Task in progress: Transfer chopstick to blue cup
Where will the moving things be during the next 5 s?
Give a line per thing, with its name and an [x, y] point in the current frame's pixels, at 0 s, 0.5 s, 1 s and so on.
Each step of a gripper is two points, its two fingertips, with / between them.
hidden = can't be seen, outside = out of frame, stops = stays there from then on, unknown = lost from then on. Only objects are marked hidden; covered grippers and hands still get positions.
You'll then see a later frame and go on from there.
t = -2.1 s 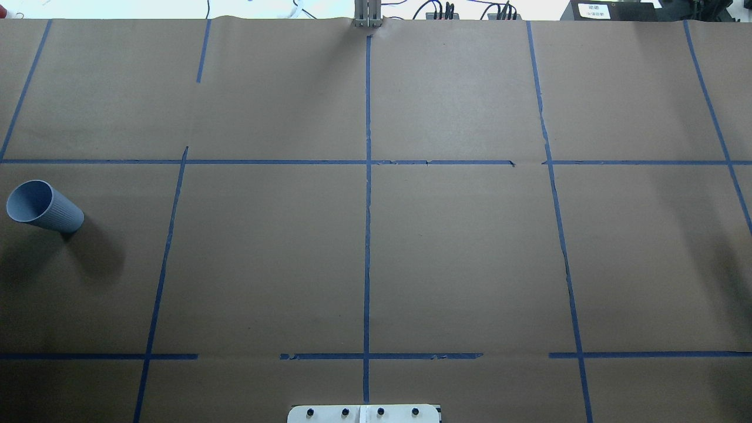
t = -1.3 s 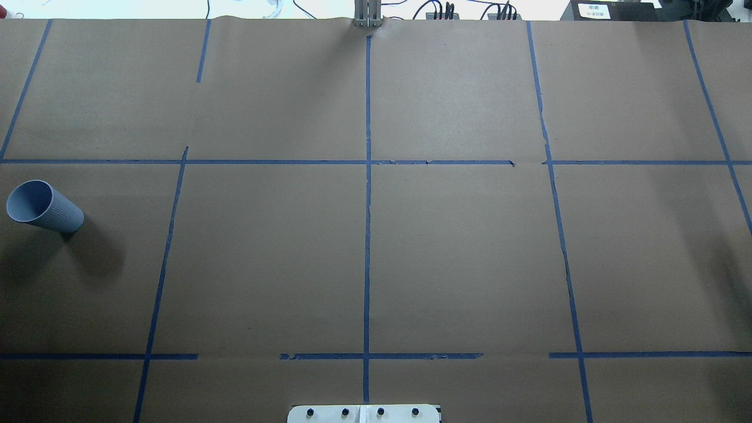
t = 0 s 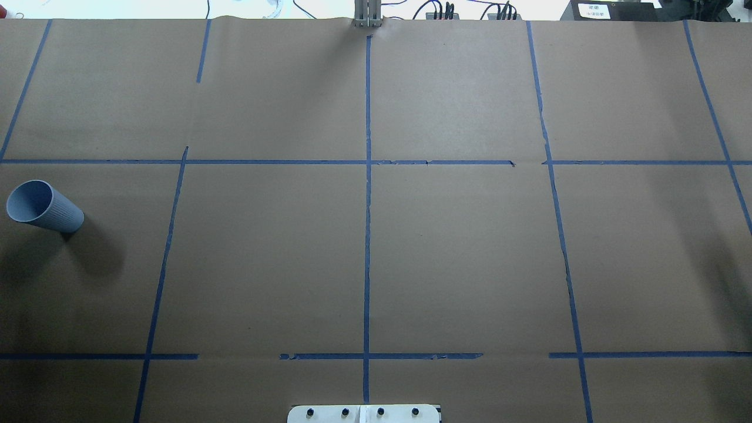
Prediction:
blue cup: [45, 207] [45, 207] [45, 206] [61, 196] [199, 164] [323, 189] [368, 184] [373, 181] [370, 180] stops
robot's left gripper: outside outside outside/[17, 204] [26, 198]/[32, 197] [181, 168]/[182, 168] [313, 196]/[315, 196] [350, 187]/[352, 186] [350, 184]/[352, 184] [346, 185]/[350, 184] [329, 174]/[361, 160] [295, 171]/[338, 150]
robot's right gripper: outside outside outside outside outside outside outside outside [745, 165]/outside outside outside

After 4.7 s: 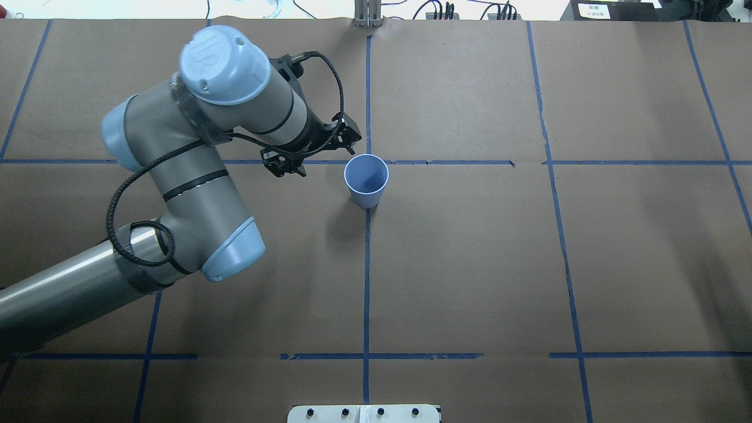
pink chopstick: hidden hidden hidden hidden hidden hidden hidden [744, 137] [675, 123] [511, 140] [406, 162]
robot's left gripper: [306, 170]/[348, 151] [292, 171]/[336, 151] [290, 172]/[334, 151] [289, 173]/[332, 153] [288, 173]/[332, 153] [287, 174]/[331, 154] [286, 173]/[330, 153] [270, 172]/[315, 151] [221, 172]/[266, 149] [176, 183]/[223, 163] [171, 185]/[217, 166]
robot's right gripper: outside outside outside outside outside outside outside outside [688, 117]/[692, 119] [482, 138]/[487, 141] [412, 166]/[417, 168]

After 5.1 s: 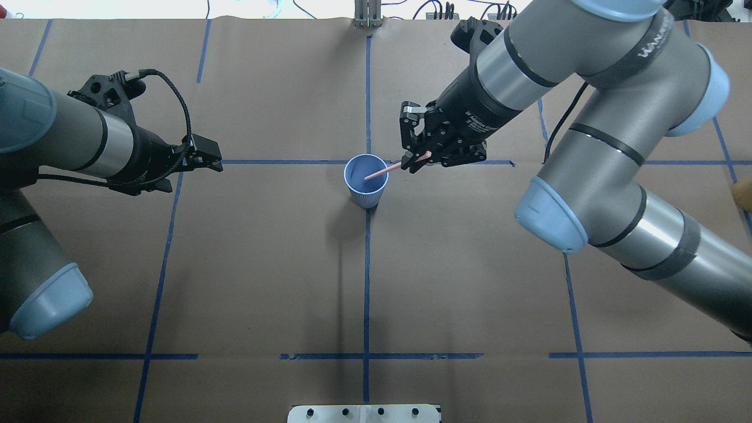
pink chopstick: [396, 166] [382, 159] [376, 177] [369, 190] stops
robot's left gripper: [171, 185]/[217, 166] [171, 187]/[218, 167] [172, 187]/[218, 168] [172, 187]/[218, 168] [133, 194]/[181, 181] [31, 190]/[85, 190] outside outside outside stops
robot's right gripper: [404, 165]/[409, 168] [388, 158]/[393, 160] [385, 163]/[392, 166] [374, 147]/[416, 165] [465, 86]/[512, 108] [612, 74]/[658, 80] outside outside outside outside outside

